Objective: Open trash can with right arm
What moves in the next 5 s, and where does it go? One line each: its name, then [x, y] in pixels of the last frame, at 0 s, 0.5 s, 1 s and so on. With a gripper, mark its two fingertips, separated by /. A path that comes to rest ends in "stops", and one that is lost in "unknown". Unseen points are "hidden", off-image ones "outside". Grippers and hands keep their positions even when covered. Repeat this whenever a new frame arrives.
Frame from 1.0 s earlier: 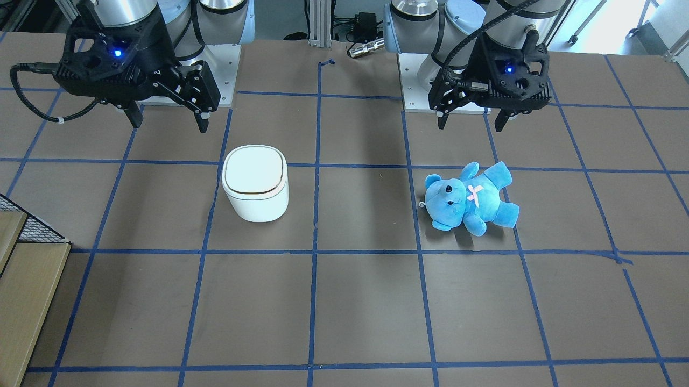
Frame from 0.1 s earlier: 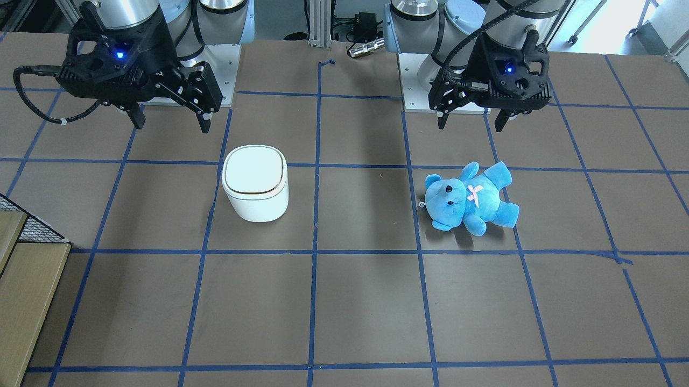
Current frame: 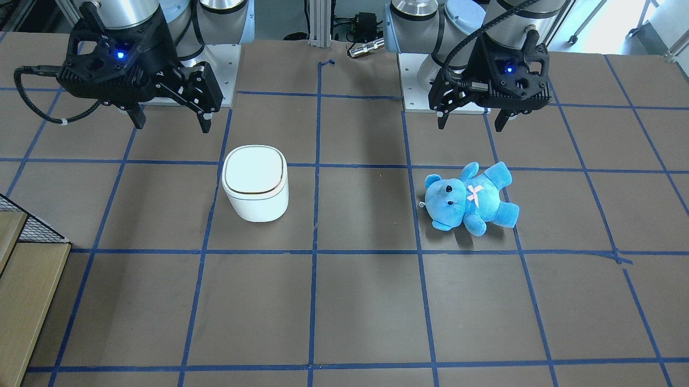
white trash can lid: [254, 168] [254, 168] [254, 168] [254, 168] [254, 168] [254, 168] [254, 169] [256, 167] [260, 161] [264, 156] [264, 156]
robot's right gripper: [204, 129]/[144, 124] [205, 130]/[145, 125] [199, 132]/[164, 129] [213, 135]/[213, 135] [232, 160]/[232, 160] [236, 169]/[236, 169] [238, 171]/[238, 171] [236, 169]/[236, 169] [237, 140]/[193, 138] [201, 125]/[142, 120] [197, 125]/[137, 121]

